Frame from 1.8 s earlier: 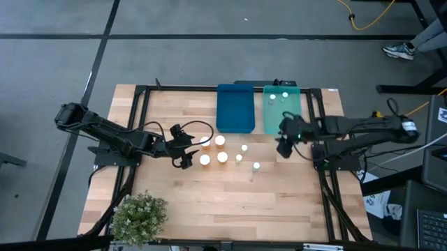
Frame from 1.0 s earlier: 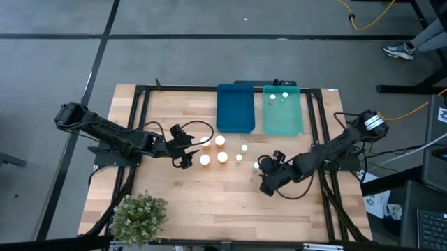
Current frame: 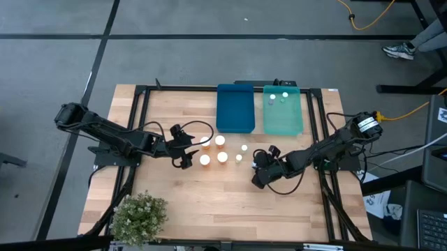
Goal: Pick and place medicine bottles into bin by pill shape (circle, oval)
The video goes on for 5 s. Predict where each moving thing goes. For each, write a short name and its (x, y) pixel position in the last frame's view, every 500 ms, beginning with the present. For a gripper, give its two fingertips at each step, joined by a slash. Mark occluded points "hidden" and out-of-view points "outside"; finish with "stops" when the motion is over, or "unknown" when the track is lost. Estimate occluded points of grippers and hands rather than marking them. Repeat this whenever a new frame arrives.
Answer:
small clear bottle with white cap: (255, 167) (255, 167) (256, 167) (263, 155) (271, 139) hidden (284, 108) (284, 109) (284, 110) (284, 110) hidden
robot's right gripper: (253, 167)/(257, 161) (254, 165)/(256, 161) (254, 165)/(257, 161) (262, 155)/(264, 151) (273, 129)/(277, 126) (280, 109)/(284, 107) (281, 107)/(285, 105) (281, 111)/(285, 109) (282, 110)/(286, 108) (281, 110)/(287, 107) (279, 102)/(285, 99)

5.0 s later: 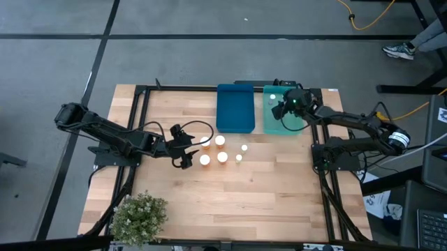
robot's right gripper: (279, 102)/(285, 99) (262, 128)/(266, 122) (258, 155)/(260, 148) (251, 155)/(254, 148) (250, 154)/(252, 147) (249, 155)/(251, 147) (247, 156)/(249, 145) (246, 153)/(249, 143) (243, 154)/(245, 144) (241, 152)/(243, 143) (242, 147)/(243, 143)

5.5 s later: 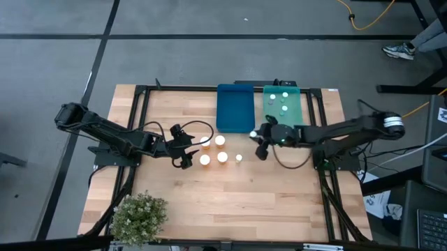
small clear bottle with white cap: (253, 136) (275, 114) (276, 113) (275, 118) (273, 119) hidden hidden (273, 119) stops
small clear bottle with white cap: (238, 159) (238, 159) (238, 159) (238, 159) (238, 159) (238, 159) (238, 159) (237, 159) (235, 160) (235, 158) (243, 147)
robot's right gripper: (249, 137)/(251, 134) (273, 113)/(276, 110) (274, 113)/(277, 111) (272, 118)/(275, 116) (270, 118)/(276, 114) (258, 123)/(261, 117) (252, 160)/(253, 152) (245, 165)/(246, 157) (234, 167)/(234, 158) (231, 162)/(232, 154) (238, 148)/(239, 145)

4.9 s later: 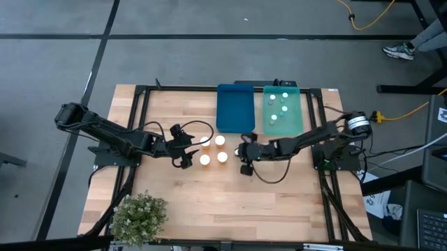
small clear bottle with white cap: (237, 153) (266, 122) (285, 121) (287, 121) (288, 121) hidden hidden hidden hidden hidden hidden
robot's left gripper: (195, 138)/(199, 149) (195, 138)/(199, 149) (195, 138)/(199, 149) (195, 138)/(199, 149) (195, 138)/(199, 149) (195, 138)/(199, 149) (195, 138)/(199, 149) (195, 139)/(199, 151) (195, 137)/(199, 148) (198, 136)/(202, 147) (203, 135)/(207, 146)
robot's right gripper: (234, 155)/(235, 152) (262, 122)/(265, 119) (282, 119)/(285, 117) (284, 120)/(287, 118) (283, 120)/(289, 116) (277, 111)/(283, 108) (269, 122)/(274, 117) stops

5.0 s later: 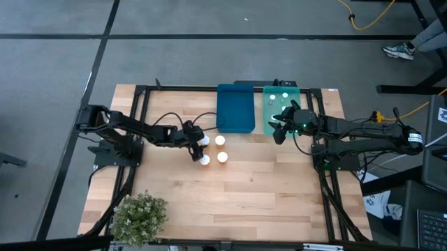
orange pill bottle with white cap: (205, 142) (208, 140) (219, 120) (231, 101) stops
robot's left gripper: (203, 135)/(207, 146) (207, 136)/(210, 143) (223, 105)/(227, 112) (232, 96)/(236, 102) (231, 94)/(236, 101) (233, 92)/(240, 101) (209, 121)/(212, 134) (190, 147)/(192, 161) (200, 155)/(202, 168) (206, 155)/(208, 167) (205, 156)/(206, 164)

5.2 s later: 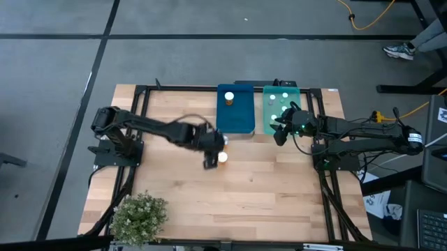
robot's left gripper: (215, 143)/(217, 151) (226, 105)/(229, 111) (229, 109)/(233, 115) (227, 106)/(232, 115) (231, 112)/(235, 123) (217, 125)/(218, 138) (202, 134)/(202, 145) (209, 137)/(211, 149) (219, 135)/(220, 146) (224, 135)/(226, 146) (226, 137)/(227, 145)

